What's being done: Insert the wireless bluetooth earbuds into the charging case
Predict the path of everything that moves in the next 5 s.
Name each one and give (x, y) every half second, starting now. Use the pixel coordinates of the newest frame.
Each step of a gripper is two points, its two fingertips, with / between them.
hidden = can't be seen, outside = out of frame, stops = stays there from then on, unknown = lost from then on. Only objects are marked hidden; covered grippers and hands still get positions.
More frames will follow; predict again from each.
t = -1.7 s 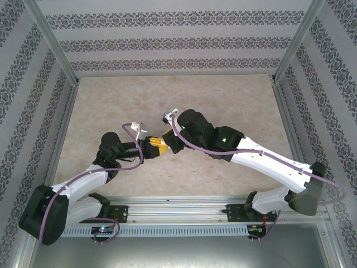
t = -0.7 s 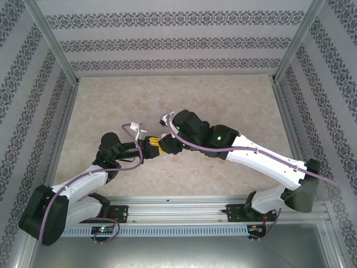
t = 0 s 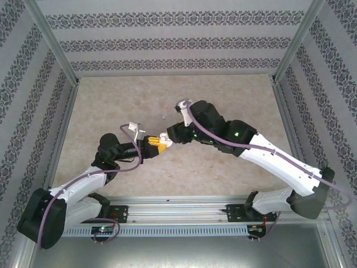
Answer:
white round charging case: (165, 140) (163, 137) (161, 135) (158, 134) (156, 133) (156, 133) (156, 132) (156, 133) (154, 135) stops
white earbud: (164, 117) (164, 117) (164, 117) (164, 117) (164, 117) (165, 118) (166, 120) (171, 126) (178, 134) (183, 141) (186, 145)
white earbud: (168, 142) (166, 139) (164, 136) (161, 135) (158, 134) (158, 134) (159, 134) (159, 134) (157, 136) stops
robot's left gripper: (165, 143)/(165, 144) (159, 141)/(160, 141) (160, 138)/(160, 139) (155, 133)/(156, 134) (154, 136)/(155, 137) (155, 137)/(156, 137) (156, 135)/(157, 135) (155, 135)/(155, 135) (152, 137)/(152, 138) (152, 140)/(153, 141) (153, 142)/(154, 142)
robot's right gripper: (169, 130)/(179, 125) (189, 120)/(200, 120) (182, 122)/(191, 123) (170, 120)/(178, 120) (162, 114)/(169, 114) (157, 113)/(165, 112) (157, 118)/(164, 116) (164, 125)/(171, 123) (170, 138)/(177, 137) (169, 125)/(174, 125) (178, 135)/(181, 135)

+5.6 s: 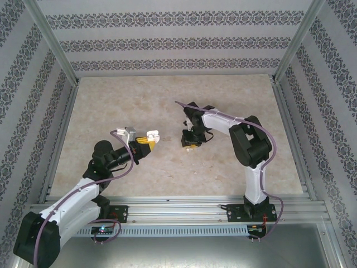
white round charging case: (153, 137) (152, 138) (152, 139) (151, 140) (151, 140) (153, 140) (155, 141) (157, 141) (161, 139) (165, 136) (165, 134)
white earbud: (156, 138) (156, 139) (155, 140) (155, 141) (155, 141) (156, 142) (158, 142) (160, 142) (164, 140) (168, 138) (168, 136)
robot's left gripper: (152, 141)/(153, 141) (152, 142)/(152, 143) (151, 143)/(152, 143) (151, 144)/(151, 144) (151, 144)/(151, 145) (151, 145)/(151, 145) (152, 146)/(152, 146) (156, 146)/(156, 146) (162, 141)/(162, 142) (165, 139)/(165, 140) (164, 138)/(164, 138)
robot's right gripper: (185, 147)/(190, 147) (184, 156)/(191, 156) (185, 152)/(192, 151) (185, 147)/(191, 147) (185, 150)/(191, 149) (187, 151)/(190, 151) (187, 147)/(190, 147) (187, 138)/(190, 138) (186, 132)/(188, 131) (175, 126)/(178, 126) (168, 126)/(171, 126)

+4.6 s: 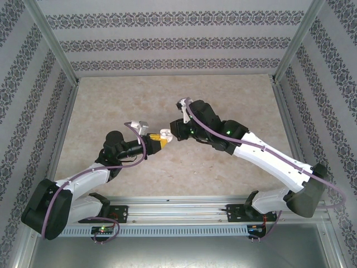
robot's right gripper: (172, 126)/(174, 125) (168, 126)/(170, 125) (166, 129)/(169, 128) (166, 128)/(168, 127) (165, 131)/(167, 130) (165, 133)/(168, 131) (164, 136)/(167, 134) (161, 137)/(168, 133) (160, 136)/(170, 132) (163, 134)/(174, 131) (166, 133)/(174, 131)

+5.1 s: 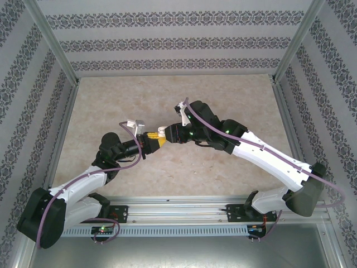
white round charging case: (164, 133) (164, 133) (164, 133) (167, 134) (170, 137) (173, 141) (172, 137) (182, 122) (188, 129) stops
robot's left gripper: (164, 137)/(164, 137) (164, 137)/(164, 137) (164, 137)/(164, 137) (165, 138)/(165, 139) (171, 142)/(171, 143) (171, 143)/(172, 143) (170, 140)/(171, 140) (179, 125)/(180, 125) (186, 131)/(187, 131) (186, 129)/(192, 129) (176, 111)/(190, 115)
robot's right gripper: (166, 133)/(174, 131) (168, 134)/(175, 132) (169, 134)/(176, 133) (174, 127)/(183, 127) (169, 130)/(176, 131) (168, 133)/(175, 133) (182, 132)/(189, 131) (212, 130)/(222, 132) (220, 136)/(230, 139) (223, 136)/(235, 139) (235, 127)/(258, 130)

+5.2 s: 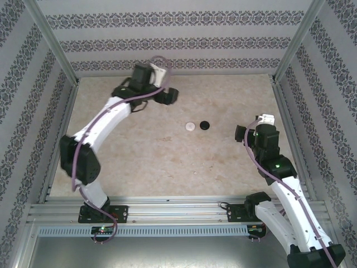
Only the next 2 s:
robot's left gripper: (157, 88)/(175, 94) (109, 112)/(129, 115) (103, 122)/(123, 124) (108, 129)/(127, 130) (108, 122)/(127, 124)
robot's right gripper: (242, 126)/(265, 130) (245, 129)/(266, 134) (238, 125)/(259, 128) (235, 124)/(254, 126) (234, 120)/(253, 122)

